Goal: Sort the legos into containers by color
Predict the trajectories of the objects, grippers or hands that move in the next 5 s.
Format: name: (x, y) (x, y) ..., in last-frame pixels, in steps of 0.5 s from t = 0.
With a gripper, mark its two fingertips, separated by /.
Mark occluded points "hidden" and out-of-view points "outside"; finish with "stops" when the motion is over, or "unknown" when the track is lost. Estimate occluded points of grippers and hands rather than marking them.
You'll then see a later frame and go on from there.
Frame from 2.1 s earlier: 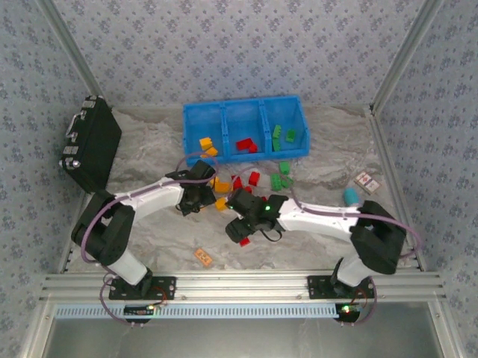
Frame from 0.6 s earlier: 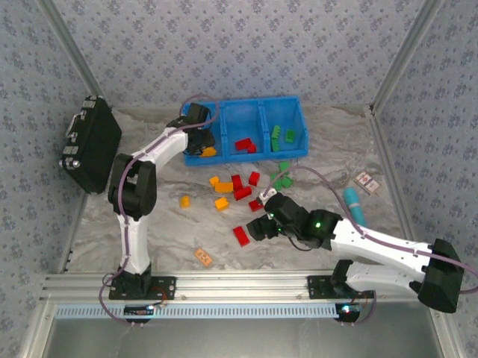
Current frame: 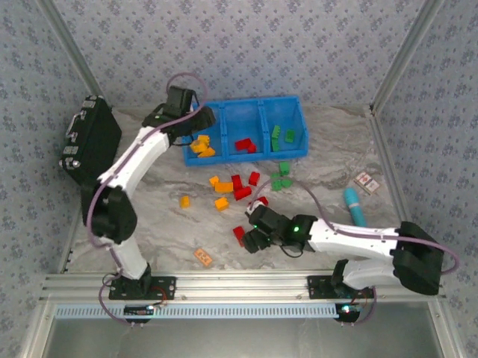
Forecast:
long red lego brick: (241, 236) (241, 236) hidden hidden hidden (240, 147) (239, 150) stops
robot's left gripper: (192, 125)/(209, 118) (151, 127)/(171, 121) (146, 161)/(167, 156) (157, 188)/(176, 183) (164, 198)/(182, 193) (166, 201)/(185, 196) (167, 204)/(185, 199) (172, 206)/(189, 201) (173, 207)/(183, 204) (177, 203)/(184, 201) (190, 160)/(197, 159)
robot's right gripper: (247, 238)/(265, 226) (233, 243)/(251, 230) (234, 242)/(246, 233) (241, 231)/(249, 226) (255, 165)/(264, 162) (238, 136)/(247, 133) (235, 132)/(245, 128) (239, 128)/(251, 123) (256, 131)/(271, 125) (276, 163)/(293, 159) (278, 185)/(294, 183)

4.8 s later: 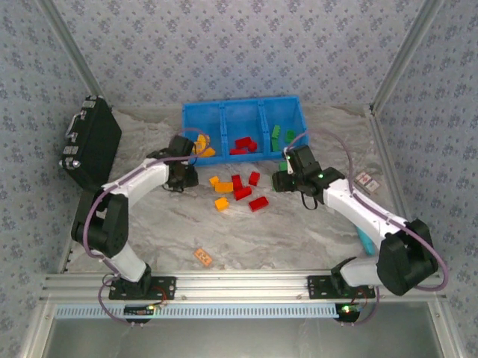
long green lego brick: (276, 182) (276, 182) (276, 182) (276, 182) (276, 182) (274, 182) (274, 182) (273, 168) (274, 144) (278, 142) (281, 141)
robot's left gripper: (185, 184)/(192, 183) (197, 134)/(204, 133) (201, 130)/(207, 130) (198, 133)/(210, 131) (191, 112)/(206, 112) (184, 119)/(200, 120) (180, 123)/(196, 124) (173, 123)/(190, 125) (159, 141)/(177, 145) (154, 146)/(173, 150) (152, 145)/(171, 151)
robot's right gripper: (278, 180)/(294, 177) (277, 185)/(293, 184) (278, 193)/(294, 193) (275, 193)/(290, 195) (268, 183)/(282, 184) (264, 179)/(277, 179) (269, 179)/(277, 179) (268, 174)/(275, 174) (271, 122)/(278, 122) (273, 120)/(284, 121) (275, 133)/(287, 133)

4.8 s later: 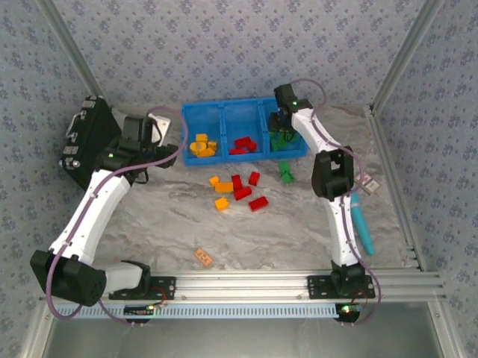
small green lego brick: (285, 168) (285, 168) (285, 168) (285, 168) (285, 168) (285, 166) (288, 152) (284, 142) (282, 134) stops
robot's left gripper: (152, 145)/(171, 150) (152, 145)/(171, 151) (152, 145)/(171, 151) (150, 147)/(169, 154) (150, 148)/(169, 154) (150, 149)/(169, 156) (155, 150)/(174, 157) (167, 150)/(185, 159) (172, 149)/(190, 160) (174, 149)/(192, 162) (175, 148)/(195, 162)
robot's right gripper: (274, 127)/(286, 128) (274, 138)/(286, 137) (281, 160)/(293, 159) (278, 163)/(292, 161) (278, 166)/(292, 164) (281, 167)/(289, 166) (283, 146)/(291, 145) (278, 121)/(286, 121) (275, 124)/(287, 124) (279, 141)/(296, 140) (280, 171)/(297, 170)

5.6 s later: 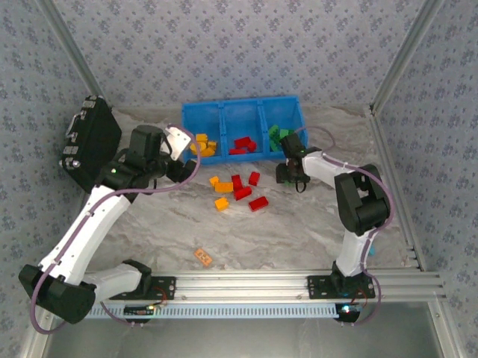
small green lego brick: (288, 178) hidden hidden (285, 139) (286, 141) hidden (287, 142) (287, 142) (287, 142) (287, 142) hidden
long red lego brick: (258, 204) (258, 204) (258, 204) (258, 204) (258, 204) (258, 204) (258, 204) (258, 204) (259, 207) (261, 210) (254, 180)
robot's left gripper: (175, 148)/(195, 163) (173, 148)/(194, 162) (173, 148)/(194, 162) (169, 149)/(190, 163) (169, 151)/(190, 166) (171, 152)/(192, 167) (173, 157)/(193, 171) (164, 160)/(188, 176) (163, 164)/(188, 184) stops
robot's right gripper: (283, 178)/(298, 177) (286, 180)/(296, 180) (285, 152)/(294, 152) (280, 128)/(289, 129) (278, 128)/(290, 129) (268, 149)/(285, 149) (259, 190)/(274, 200) (258, 199)/(269, 214) (257, 199)/(268, 213) (261, 206)/(267, 213) (252, 147)/(259, 151)

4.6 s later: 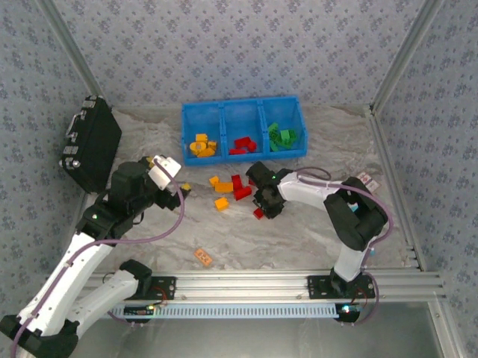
long red lego brick: (261, 211) (252, 172) (243, 132) (239, 131) (236, 130) stops
small red lego brick: (254, 178) (254, 178) (254, 178) (254, 178) (254, 178) (254, 178) (254, 178) (254, 178) (251, 166) (246, 145) (241, 129)
robot's right gripper: (262, 206)/(267, 212) (250, 133)/(257, 137) (240, 126)/(248, 127) (235, 125)/(246, 126) (234, 133)/(247, 127) (253, 161)/(268, 162) (254, 168)/(266, 175) (250, 170)/(262, 176) (252, 176)/(261, 180) (249, 156)/(256, 158) (238, 125)/(246, 126)

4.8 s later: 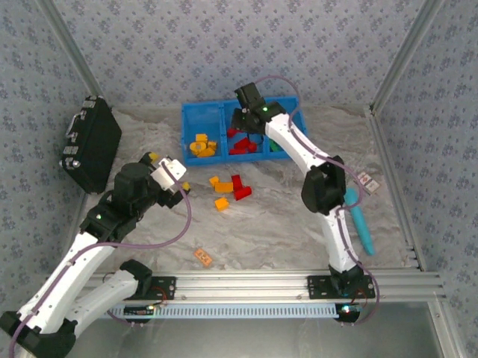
curved red lego brick: (243, 193) (243, 193) (243, 193) (243, 193) (243, 193) (242, 193) (241, 193) (240, 193) (243, 168) (245, 142) (244, 140)
robot's left gripper: (160, 159)/(184, 181) (160, 159)/(185, 181) (160, 158)/(185, 181) (161, 158)/(186, 181) (162, 158)/(187, 180) (159, 159)/(185, 181) (156, 159)/(182, 181) (156, 160)/(182, 182) (157, 160)/(182, 182) (158, 160)/(183, 182) (169, 166)/(191, 188)
robot's right gripper: (238, 124)/(245, 125) (239, 130)/(251, 132) (239, 132)/(252, 133) (248, 176)/(261, 182) (246, 195)/(256, 205) (241, 185)/(249, 197) (242, 184)/(248, 194) (241, 187)/(245, 192) (251, 175)/(255, 178) (246, 132)/(250, 134) (239, 129)/(246, 130)

